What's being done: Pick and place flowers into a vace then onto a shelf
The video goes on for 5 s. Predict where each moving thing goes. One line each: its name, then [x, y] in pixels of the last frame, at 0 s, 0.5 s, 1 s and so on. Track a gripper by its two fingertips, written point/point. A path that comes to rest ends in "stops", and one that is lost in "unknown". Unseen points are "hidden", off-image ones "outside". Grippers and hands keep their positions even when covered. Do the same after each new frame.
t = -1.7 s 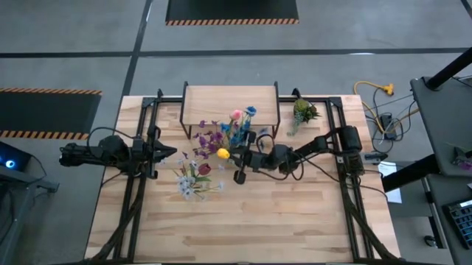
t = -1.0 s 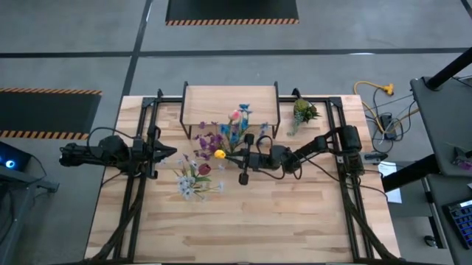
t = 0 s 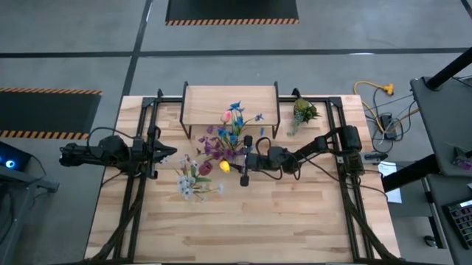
yellow tulip: [227, 165] [231, 167] [236, 170] [245, 171] stops
robot's right gripper: [223, 161]/[224, 155] [227, 171]/[228, 158] [240, 178]/[240, 165] [237, 183]/[236, 169] [243, 186]/[240, 172] [247, 187]/[244, 173] [261, 182]/[260, 167] [274, 186]/[276, 174] [253, 185]/[255, 171] [237, 170]/[244, 155] [227, 164]/[235, 150]

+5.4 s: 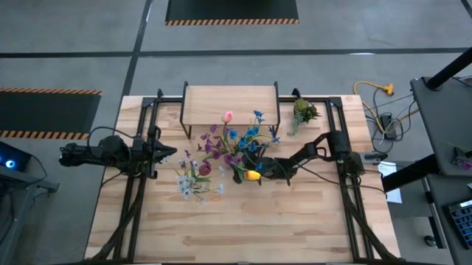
yellow tulip: [246, 172] [251, 167] [257, 161] [261, 149] [265, 125] [268, 102] [271, 102] stops
glass vase with purple, blue and pink flowers: [234, 143] [236, 137] [238, 131] [242, 119] [249, 98] [256, 77] stops
robot's right gripper: [225, 161]/[232, 148] [227, 157]/[231, 150] [229, 151]/[231, 147] [241, 129]/[245, 124] [250, 100]/[254, 96] [253, 94]/[257, 90] [254, 95]/[258, 90] [254, 98]/[261, 90] [265, 130]/[268, 120] [291, 148]/[291, 139] [295, 149]/[296, 144]

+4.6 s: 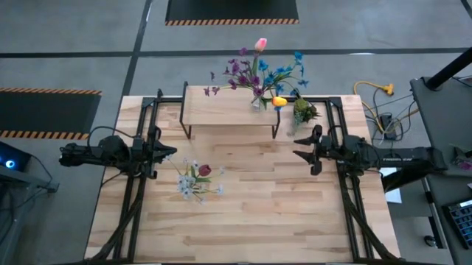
robot's left gripper: [177, 150]/[177, 150] [179, 150]/[179, 152] [189, 149]/[188, 163] [182, 154]/[182, 166] [181, 166]/[180, 178] [175, 164]/[174, 176] [181, 167]/[178, 180] [182, 174]/[178, 187] [188, 179]/[184, 191] [193, 181]/[188, 194] [198, 182]/[194, 195]

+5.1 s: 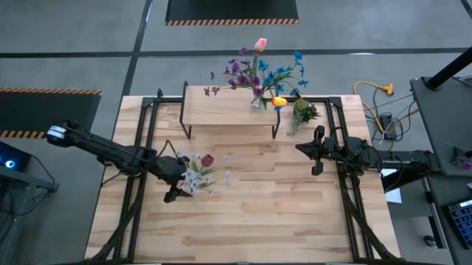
glass vase with white flowers and red tulip: [198, 175] [200, 174] [198, 176] [200, 167] [194, 144] [188, 102] [200, 77] [207, 72] [205, 72] stops
robot's left gripper: [198, 183]/[193, 195] [198, 183]/[195, 195] [201, 183]/[196, 195] [200, 185]/[198, 192] [208, 166]/[208, 174] [205, 124]/[209, 132] [201, 92]/[208, 97] [204, 91]/[211, 95] [202, 89]/[208, 92] [201, 90]/[209, 95] [193, 85]/[205, 93]

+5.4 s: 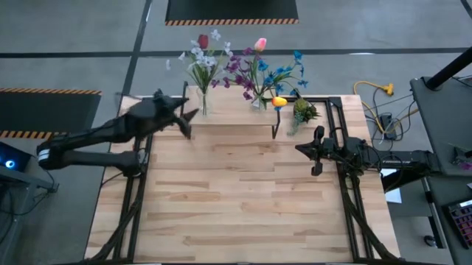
robot's left gripper: [188, 97]/[196, 107] [187, 130]/[187, 135] [186, 147]/[186, 147] [185, 154]/[185, 154] [182, 159]/[182, 159] stops

